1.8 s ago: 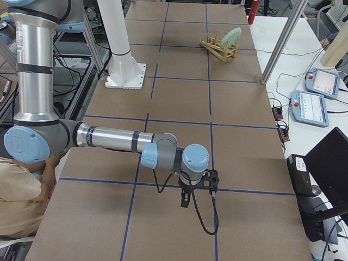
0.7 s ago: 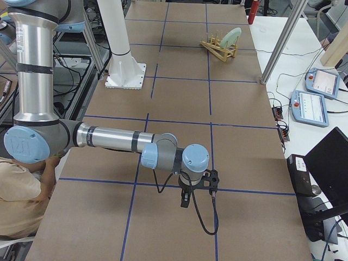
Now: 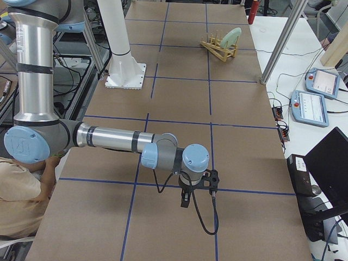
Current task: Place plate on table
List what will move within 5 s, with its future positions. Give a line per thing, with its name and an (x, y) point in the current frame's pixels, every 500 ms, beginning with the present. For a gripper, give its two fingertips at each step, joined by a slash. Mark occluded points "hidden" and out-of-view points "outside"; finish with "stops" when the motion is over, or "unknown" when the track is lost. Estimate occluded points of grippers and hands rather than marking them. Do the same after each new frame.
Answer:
pale green plate: (231, 38) (231, 38) (231, 38) (231, 38) (231, 38) (232, 37) (234, 34) (231, 30) (207, 46) (188, 53) (179, 59)
right gripper: outside outside outside (231, 29)/(238, 23) (233, 29)/(239, 25) (235, 28)/(240, 26) (240, 24)/(241, 23) (236, 20)/(238, 19) (214, 42)/(215, 41) (196, 56)/(198, 54) (187, 65)/(189, 64)

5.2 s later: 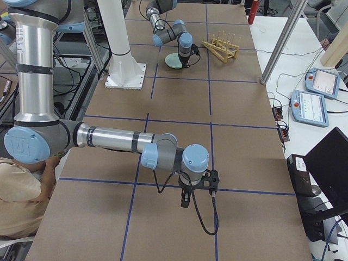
right gripper: (185, 68)/(187, 67) (191, 59)/(194, 58) (205, 37)/(207, 35) (220, 15)/(220, 12) outside outside outside outside outside outside outside

